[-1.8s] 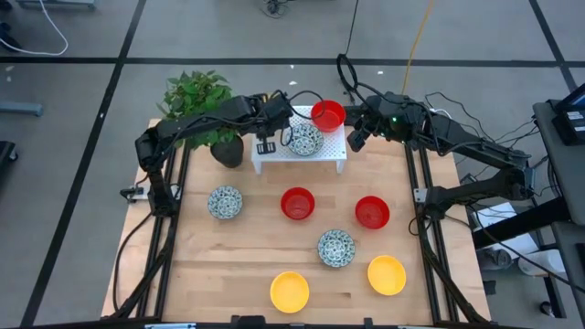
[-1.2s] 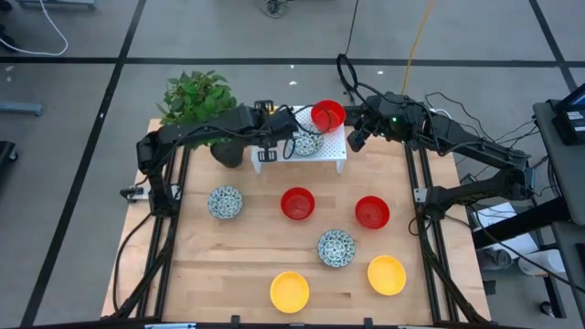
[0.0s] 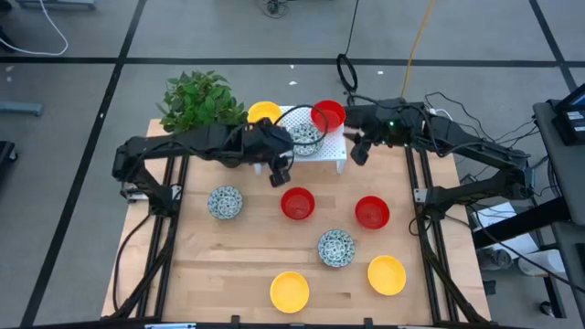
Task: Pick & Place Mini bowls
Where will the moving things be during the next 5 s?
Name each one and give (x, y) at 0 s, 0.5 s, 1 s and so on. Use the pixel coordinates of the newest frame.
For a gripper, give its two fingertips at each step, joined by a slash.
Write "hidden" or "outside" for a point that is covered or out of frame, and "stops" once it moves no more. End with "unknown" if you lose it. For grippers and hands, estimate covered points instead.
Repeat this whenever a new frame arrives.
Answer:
red mini bowl: (297, 203) (297, 203) (297, 203) (300, 202) (304, 201) (307, 199) (310, 181) (327, 143) (351, 106) (346, 105) (335, 105)
robot's left gripper: (289, 147)/(293, 156) (288, 189)/(292, 196) (284, 215)/(288, 223) (284, 218)/(287, 225) (282, 217)/(286, 225) (282, 214)/(285, 223) (280, 212)/(283, 220) (281, 208)/(284, 216) (283, 197)/(287, 205) (284, 186)/(288, 193) (284, 184)/(288, 191)
robot's right gripper: (343, 134)/(347, 127) (320, 183)/(320, 176) (312, 219)/(311, 208) (307, 223)/(304, 211) (309, 220)/(307, 211) (307, 216)/(307, 216) (309, 197)/(309, 197) (324, 155)/(324, 155) (342, 118)/(342, 118) (336, 112)/(336, 112) (323, 114)/(323, 114)

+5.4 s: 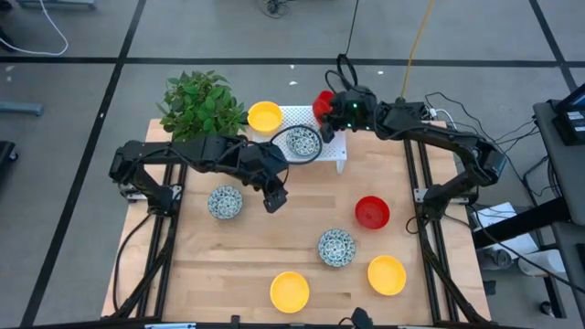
robot's left gripper: (283, 185)/(287, 192) (283, 185)/(287, 193) (282, 188)/(286, 196) (282, 187)/(286, 195) (282, 187)/(286, 195) (280, 188)/(284, 195) (279, 188)/(282, 196) (278, 191)/(282, 199) (267, 198)/(270, 205) (231, 210)/(236, 217) (229, 213)/(235, 219)
robot's right gripper: (318, 116)/(318, 116) (313, 113)/(313, 113) (321, 113)/(321, 113) (323, 117)/(323, 117) (321, 120)/(321, 119) (318, 113)/(324, 106) (350, 113)/(358, 107) (336, 120)/(344, 114) (346, 119)/(354, 113) (347, 129)/(354, 121) (347, 129)/(353, 121)

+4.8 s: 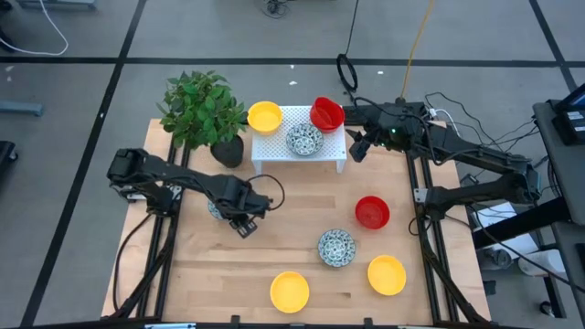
blue patterned mini bowl: (225, 202) (223, 201) hidden (282, 197) (287, 198) (295, 198) stops
robot's left gripper: (228, 215)/(233, 221) (228, 207)/(233, 213) (245, 217)/(245, 218) (281, 220)/(281, 221) (292, 213)/(292, 214) (294, 207)/(295, 216) (292, 203)/(296, 212) (289, 189)/(292, 195) (295, 181)/(297, 187) (301, 170)/(301, 175) (301, 161)/(301, 167)
robot's right gripper: (347, 129)/(353, 121) (347, 129)/(353, 121) (346, 128)/(353, 120) (346, 127)/(352, 120) (341, 134)/(347, 127) (335, 148)/(340, 140) (326, 168)/(329, 158) (312, 207)/(310, 197) (300, 222)/(298, 212) (296, 222)/(294, 212) (295, 213)/(294, 213)

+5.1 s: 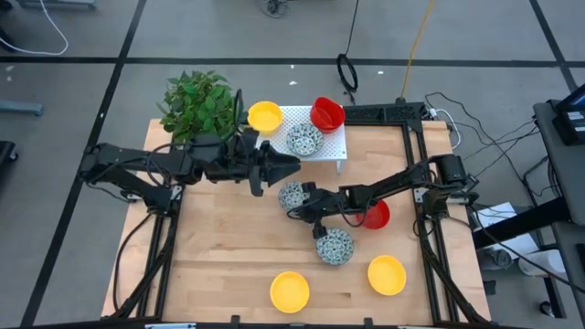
blue patterned mini bowl: (295, 196) (301, 176) (311, 143) (307, 139) stops
red mini bowl: (372, 212) (372, 212) (372, 212) (372, 212) (372, 212) (372, 212) (372, 212) (372, 212) (372, 212) (372, 212) (362, 201)
robot's left gripper: (301, 159)/(301, 166) (296, 136)/(293, 142) (294, 127)/(293, 134) (294, 121)/(293, 127) (294, 120)/(293, 127) (296, 130)/(293, 138) (301, 145)/(300, 152) (301, 161)/(300, 168) (300, 184)/(297, 192) (299, 186)/(297, 194) (300, 181)/(298, 189)
robot's right gripper: (295, 213)/(295, 212) (298, 193)/(298, 193) (308, 159)/(308, 158) (300, 149)/(300, 149) (299, 151)/(300, 149) (304, 151)/(306, 143) (360, 193)/(362, 184) (370, 221)/(374, 213) (356, 230)/(360, 222) (361, 231)/(363, 222) (360, 223)/(360, 222)

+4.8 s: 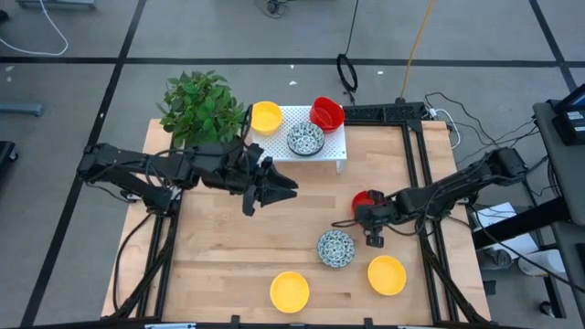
red mini bowl: (368, 207) (352, 194) (343, 132) (335, 104) (329, 99) (323, 94) (327, 99) (330, 103) (331, 107) (329, 113) (329, 113)
robot's left gripper: (300, 185)/(297, 193) (301, 163)/(300, 171) (300, 147)/(300, 155) (300, 144)/(299, 152) (300, 144)/(299, 152) (299, 139)/(299, 147) (299, 143)/(298, 151) (299, 146)/(298, 154) (299, 146)/(298, 154) (299, 146)/(298, 153) (298, 155)/(298, 162)
robot's right gripper: (361, 225)/(361, 223) (350, 210)/(350, 210) (334, 153)/(334, 152) (319, 115)/(319, 115) (312, 109)/(312, 109) (313, 109)/(313, 109) (312, 112)/(312, 112) (321, 118)/(321, 118) (321, 119)/(321, 119) (319, 121)/(322, 117) (321, 111)/(326, 104)

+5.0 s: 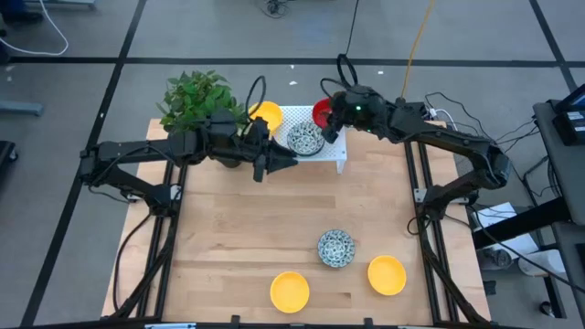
yellow mini bowl: (290, 292) (290, 292) (290, 292) (290, 292) (289, 286) (287, 262) (282, 223) (282, 210) (282, 205) stops
robot's left gripper: (298, 155)/(298, 162) (294, 198)/(294, 205) (294, 251)/(297, 257) (278, 272)/(284, 279) (276, 272)/(280, 279) (287, 252)/(287, 252) (270, 209)/(270, 209) (268, 196)/(269, 197) (266, 190)/(272, 194) (288, 216)/(290, 222) (279, 216)/(278, 223)
robot's right gripper: (321, 111)/(326, 104) (329, 123)/(334, 115) (341, 156)/(344, 148) (342, 167)/(344, 158) (342, 167)/(344, 158) (342, 167)/(344, 158) (348, 171)/(350, 162) stops

